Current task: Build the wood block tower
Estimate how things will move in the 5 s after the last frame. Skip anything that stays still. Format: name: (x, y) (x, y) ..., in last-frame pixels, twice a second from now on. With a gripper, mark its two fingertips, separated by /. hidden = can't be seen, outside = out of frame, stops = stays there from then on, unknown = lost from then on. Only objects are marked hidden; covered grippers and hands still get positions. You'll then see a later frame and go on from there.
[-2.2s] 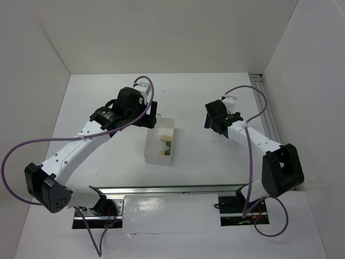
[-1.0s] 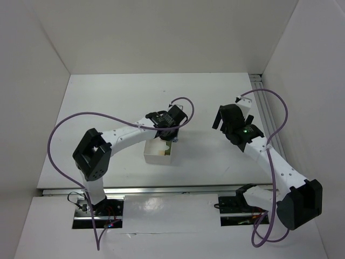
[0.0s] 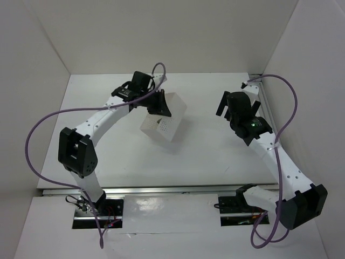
white perforated plastic bin: (164, 117) (184, 123) (187, 122) (190, 122) (192, 122) (193, 121) (194, 115) (196, 114) (195, 115) (195, 114) (197, 107)
robot's left gripper: (172, 116)/(172, 116) (184, 120)/(184, 120) (184, 117)/(184, 117) (183, 120)/(183, 120) (188, 115)/(188, 115) (190, 111)/(190, 111) (190, 104)/(190, 104) (192, 105)/(192, 105) (191, 107)/(191, 107) (191, 105)/(191, 105) (193, 98)/(193, 98)
robot's right gripper: (224, 107)/(243, 114) (232, 105)/(252, 112) (233, 106)/(254, 113) (237, 105)/(257, 113) (237, 106)/(258, 113) (237, 107)/(258, 115) (237, 107)/(257, 115) (237, 108)/(257, 115) stops

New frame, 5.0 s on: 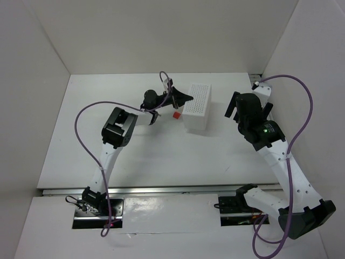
white perforated plastic bin: (197, 107) (200, 108) (201, 109) (204, 112) (207, 103) (206, 106) (204, 109) (181, 103) (127, 100) (102, 110) (95, 109)
robot's left gripper: (193, 98)/(193, 98) (196, 99)/(196, 99) (196, 100)/(196, 100) (200, 102)/(200, 102) (202, 95)/(202, 95) (201, 98)/(201, 98) (201, 106)/(201, 106) (190, 89)/(190, 89) (128, 100)/(128, 100) (107, 104)/(107, 104) (97, 101)/(113, 98)
robot's right gripper: (234, 108)/(255, 115) (233, 108)/(254, 116) (233, 109)/(253, 116) (233, 109)/(253, 116) (232, 110)/(253, 117) (233, 111)/(253, 118) (232, 111)/(253, 118) (228, 110)/(249, 117) (207, 118)/(225, 121) (193, 125)/(211, 126) (193, 129)/(210, 131)

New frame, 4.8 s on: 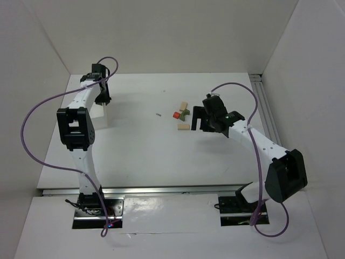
plain rectangular wood block: (184, 127) (184, 127) (184, 127) (184, 127) (184, 127) (184, 127) hidden hidden hidden (176, 129) (177, 129)
robot's left gripper: (102, 104)/(106, 104) (117, 92)/(133, 91) (168, 126)/(180, 128) (173, 126)/(186, 127) (176, 125)/(190, 127) (175, 126)/(188, 133) (176, 122)/(185, 131) (181, 126)/(185, 130) (179, 131)/(182, 134) (171, 128)/(174, 131) (173, 130)/(176, 133)
robot's right gripper: (193, 127)/(210, 128) (191, 127)/(208, 129) (197, 128)/(214, 131) (201, 125)/(219, 128) (206, 127)/(224, 130) (207, 126)/(226, 129) (208, 127)/(227, 131) (209, 128)/(228, 131) (207, 128)/(225, 132) (185, 126)/(198, 129) (179, 122)/(185, 125)

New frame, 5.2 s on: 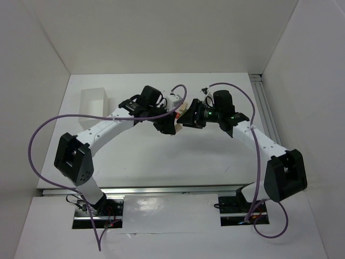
plain rectangular wood block: (177, 129) (177, 129) (176, 129) (176, 128) (177, 127) (182, 117) hidden hidden hidden hidden hidden
robot's left gripper: (172, 130)/(175, 133) (171, 130)/(174, 134) (171, 130)/(174, 133) (171, 130)/(174, 133) (171, 128)/(174, 131) (149, 122)/(160, 125) (121, 118)/(136, 115) (120, 125)/(135, 121) stops
robot's right gripper: (177, 121)/(183, 124) (177, 122)/(181, 125) (177, 126)/(181, 129) (176, 126)/(178, 128) (177, 124)/(178, 125) (183, 112)/(185, 113) (166, 119)/(169, 119) (168, 125)/(171, 125) (172, 130)/(174, 130) (174, 134)/(176, 134) (174, 134)/(176, 134)

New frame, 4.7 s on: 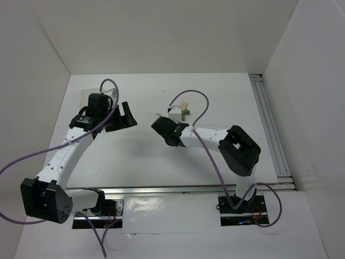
robot's right gripper: (174, 134)/(176, 134) (171, 135)/(179, 135) (167, 134)/(179, 133) (168, 135)/(176, 134) (170, 134)/(174, 134) (172, 134)/(175, 134) (174, 135)/(177, 135) (173, 137)/(181, 136) (168, 114)/(183, 114) (181, 98)/(192, 100) (180, 103)/(192, 104)

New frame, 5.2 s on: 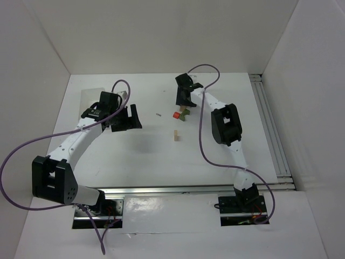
plain rectangular wood block: (183, 107) (183, 108) (183, 108) (196, 136) (193, 129) (190, 126) (189, 125) (188, 125) (186, 124) (193, 131) (196, 131)
robot's left gripper: (127, 129)/(141, 126) (127, 128)/(141, 126) (133, 128)/(147, 126) (146, 129)/(159, 129) (163, 118)/(173, 117) (177, 117)/(184, 113) (181, 119)/(186, 116) (186, 122)/(188, 120) (184, 121)/(185, 120) (189, 124)/(191, 124) (195, 128)/(198, 128)
robot's right gripper: (181, 105)/(191, 106) (179, 102)/(184, 103) (178, 102)/(183, 102) (194, 133)/(200, 134) (187, 123)/(192, 122) (185, 121)/(189, 119) (183, 121)/(187, 118) (183, 123)/(187, 120) (183, 122)/(195, 117) (215, 121)/(231, 124) (222, 122)/(239, 127)

